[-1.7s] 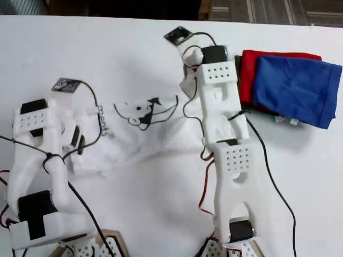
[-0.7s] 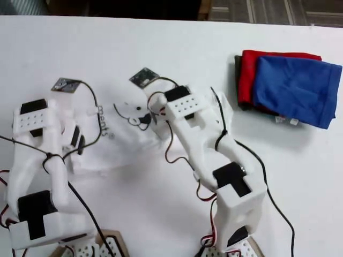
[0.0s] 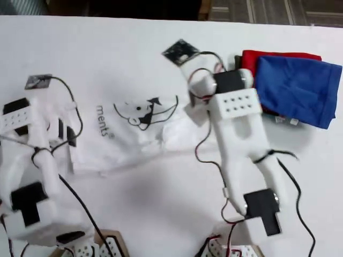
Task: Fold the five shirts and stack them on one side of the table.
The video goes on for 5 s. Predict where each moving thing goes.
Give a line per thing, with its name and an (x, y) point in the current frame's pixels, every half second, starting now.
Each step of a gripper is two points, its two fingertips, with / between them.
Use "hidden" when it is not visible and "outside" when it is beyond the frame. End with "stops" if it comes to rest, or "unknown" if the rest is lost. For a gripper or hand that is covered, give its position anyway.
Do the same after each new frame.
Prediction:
white printed shirt: (146, 132) (146, 132) (146, 132) (140, 132) (117, 135) (123, 134) (139, 132) (149, 130) stops
left gripper: (73, 144)/(69, 145) (79, 145)/(61, 148) (80, 146)/(56, 146) (71, 146)/(65, 145) (47, 146)/(41, 145) (73, 134)/(68, 133) (130, 124)/(124, 122) (160, 125)/(155, 121) (172, 121)/(167, 118) (184, 118)/(179, 115) (155, 111)/(143, 107)
right gripper: (197, 124)/(203, 120) (212, 125)/(218, 122) (217, 126)/(223, 123) (223, 131)/(229, 127) (236, 149)/(243, 146) (238, 184)/(244, 182) (240, 197)/(245, 195) stops

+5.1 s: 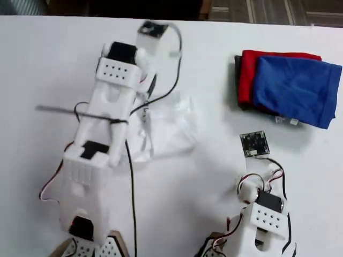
left gripper: (147, 110)/(133, 105) (143, 121)/(133, 118) (161, 129)/(152, 126) (177, 133)/(167, 128) (181, 135)/(172, 131) (182, 137)/(174, 133) (182, 134)/(173, 130) (186, 141)/(177, 137) (190, 145)/(181, 140) (189, 131)/(180, 127) (183, 106)/(174, 102)
right gripper: (240, 198)/(245, 197) (240, 198)/(245, 197) (240, 198)/(245, 197) (245, 198)/(251, 197) (249, 198)/(255, 198) stops

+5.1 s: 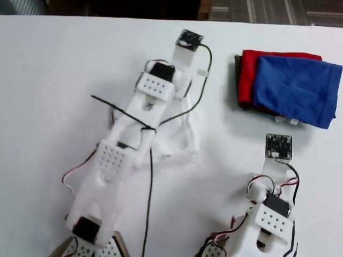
left gripper: (182, 101)/(173, 97) (178, 100)/(169, 96) (183, 105)/(174, 100) (189, 105)/(180, 101) (186, 92)/(176, 88) (131, 73)/(121, 71) (48, 82)/(36, 85) (42, 156)/(31, 160) (53, 169)/(43, 172) (64, 182)/(55, 185) (73, 193)/(65, 194)
right gripper: (250, 198)/(256, 198) (249, 198)/(255, 198) (249, 198)/(255, 198) (249, 198)/(255, 198) (249, 198)/(255, 198) (249, 198)/(255, 198) (245, 187)/(251, 186) (224, 134)/(236, 130) (206, 128)/(221, 124) (189, 123)/(206, 118) (175, 119)/(194, 113)

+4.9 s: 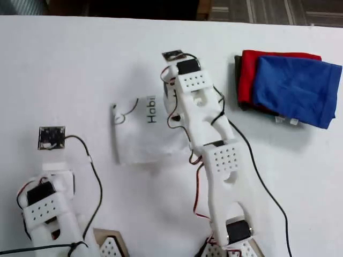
white printed shirt: (154, 128) (154, 129) (154, 129) (153, 130) (169, 119) (239, 91) (277, 80) (295, 78) (301, 79) stops
right gripper: (175, 118)/(195, 113) (174, 120)/(192, 115) (173, 123)/(189, 118) (172, 124)/(183, 121) (188, 105)/(195, 103) (245, 91)/(251, 87) (294, 80)/(300, 77) (319, 78)/(325, 75) (320, 83)/(328, 81) (307, 82)/(316, 81) (289, 77)/(298, 76)

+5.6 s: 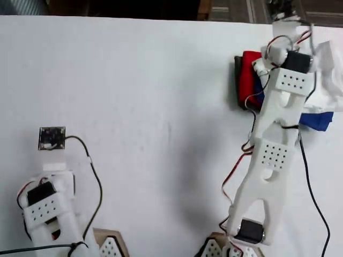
left gripper: (73, 193)/(65, 194) (74, 193)/(66, 195) (74, 193)/(66, 195) (74, 193)/(66, 195) (74, 193)/(66, 195) (89, 194)/(81, 193) (102, 195)/(94, 193) (109, 197)/(100, 195) (115, 199)/(107, 198) (115, 200)/(107, 198) (113, 198)/(106, 196)
right gripper: (267, 71)/(277, 70) (312, 79)/(321, 78) (318, 72)/(327, 71) (324, 65)/(333, 64) (327, 74)/(336, 73) (291, 115)/(300, 114) (253, 149)/(261, 147) (229, 167)/(237, 165) (206, 185)/(213, 183) stops

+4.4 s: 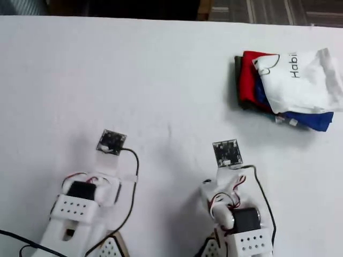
left gripper: (115, 201)/(107, 199) (113, 196)/(106, 194) (113, 204)/(106, 202) (108, 202)/(102, 202) stops
right gripper: (205, 184)/(212, 183) (205, 184)/(211, 183) (208, 184)/(214, 182) (218, 181)/(224, 181) stops

